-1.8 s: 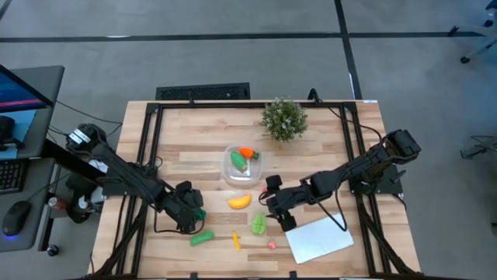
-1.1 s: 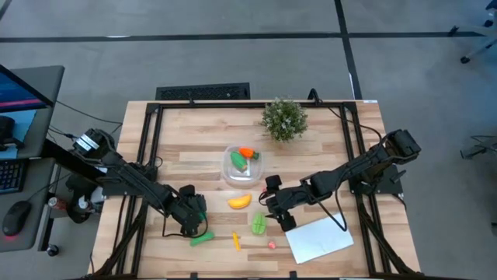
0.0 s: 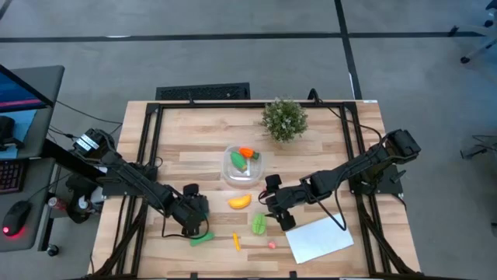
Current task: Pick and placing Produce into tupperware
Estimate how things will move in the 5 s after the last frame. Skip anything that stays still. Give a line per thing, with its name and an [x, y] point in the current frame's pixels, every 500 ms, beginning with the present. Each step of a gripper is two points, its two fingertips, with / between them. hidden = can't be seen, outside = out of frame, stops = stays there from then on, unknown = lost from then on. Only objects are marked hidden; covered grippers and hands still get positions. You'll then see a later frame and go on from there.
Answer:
dark green toy pepper: [202, 212] [214, 201] [224, 181] [227, 173] [231, 166] [234, 160] [234, 165] [234, 173] stops
robot's left gripper: [205, 206]/[205, 219] [216, 193]/[217, 205] [226, 174]/[227, 186] [234, 160]/[235, 172] [235, 154]/[235, 166] [235, 155]/[235, 167] [235, 154]/[235, 167] [234, 155]/[234, 168] [224, 156]/[222, 169] [208, 154]/[207, 167] [209, 148]/[209, 162]
robot's right gripper: [265, 215]/[260, 199] [265, 215]/[260, 199] [265, 215]/[260, 199] [266, 215]/[261, 199] [266, 215]/[261, 199] [266, 215]/[261, 199] [266, 215]/[261, 199] [268, 212]/[264, 197] [273, 196]/[274, 181] [295, 196]/[299, 182] [304, 200]/[309, 187]

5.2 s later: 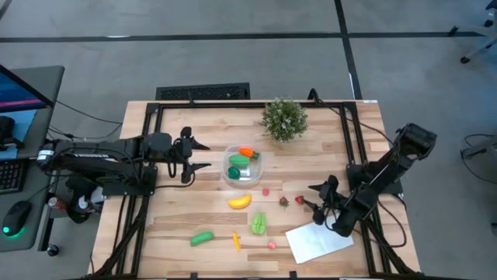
robot's left gripper: [211, 149]/[211, 163] [211, 148]/[212, 163] [211, 148]/[212, 162] [211, 148]/[212, 162] [211, 148]/[212, 162] [211, 148]/[212, 162] [211, 148]/[212, 162] [211, 148]/[212, 162] [211, 148]/[212, 162] [215, 151]/[216, 165] [222, 152]/[222, 166]
robot's right gripper: [302, 200]/[308, 188] [299, 205]/[304, 193] [296, 205]/[301, 193] stops

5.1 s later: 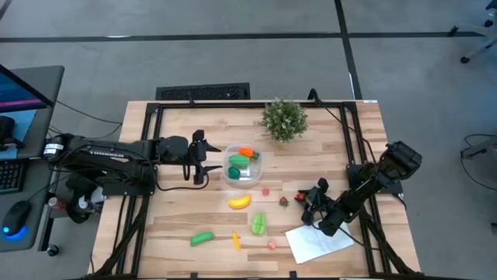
red toy strawberry: [301, 196] [298, 190] [291, 185] [286, 185] stops
robot's left gripper: [221, 151]/[222, 165] [221, 151]/[221, 165] [217, 157]/[216, 171] [215, 162]/[214, 177] stops
robot's right gripper: [294, 198]/[297, 192] [292, 194]/[295, 188] [284, 184]/[287, 177] [272, 177]/[273, 171] [279, 180]/[280, 174] [283, 188]/[285, 176] [286, 194]/[288, 182] [286, 192]/[289, 181] [283, 193]/[286, 182] stops

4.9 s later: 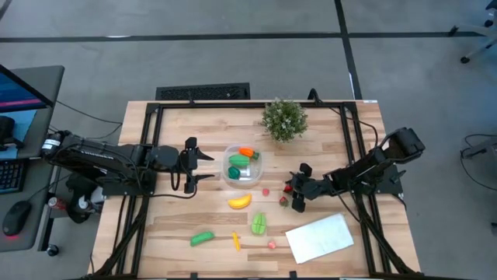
red toy strawberry: [288, 188] [288, 188] [288, 188] [288, 188] [280, 187] [266, 177] hidden hidden hidden hidden hidden
robot's right gripper: [284, 191]/[285, 184] [284, 191]/[285, 185] [284, 191]/[285, 185] [283, 192]/[284, 186] [276, 190]/[277, 184] [260, 180]/[261, 173] [253, 171]/[254, 163] [261, 172]/[262, 166] [296, 184]/[297, 179] [321, 188]/[324, 183] [323, 190]/[330, 181]

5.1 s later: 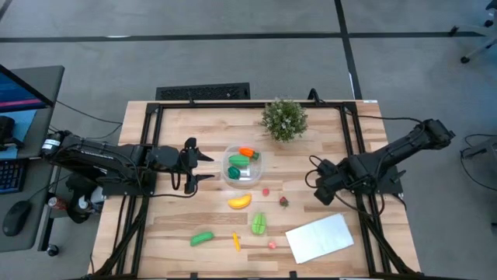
robot's right gripper: [324, 190]/[331, 180] [324, 193]/[332, 184] [326, 194]/[335, 185] [324, 195]/[332, 187] [323, 195]/[330, 188] [324, 194]/[327, 190] [323, 195]/[330, 184] [322, 194]/[328, 183] [322, 195]/[326, 182] [320, 193]/[322, 186] [320, 193]/[322, 186]

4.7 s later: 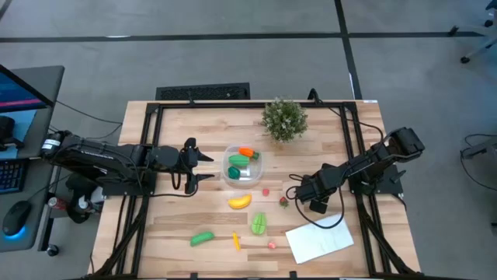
robot's right gripper: [320, 193]/[322, 187] [320, 193]/[322, 187] [320, 193]/[322, 187] [320, 193]/[322, 186] [320, 194]/[322, 186] [320, 193]/[322, 186] [320, 193]/[322, 186] [312, 193]/[314, 186] [300, 191]/[302, 184] [290, 192]/[291, 185] [276, 186]/[276, 179]

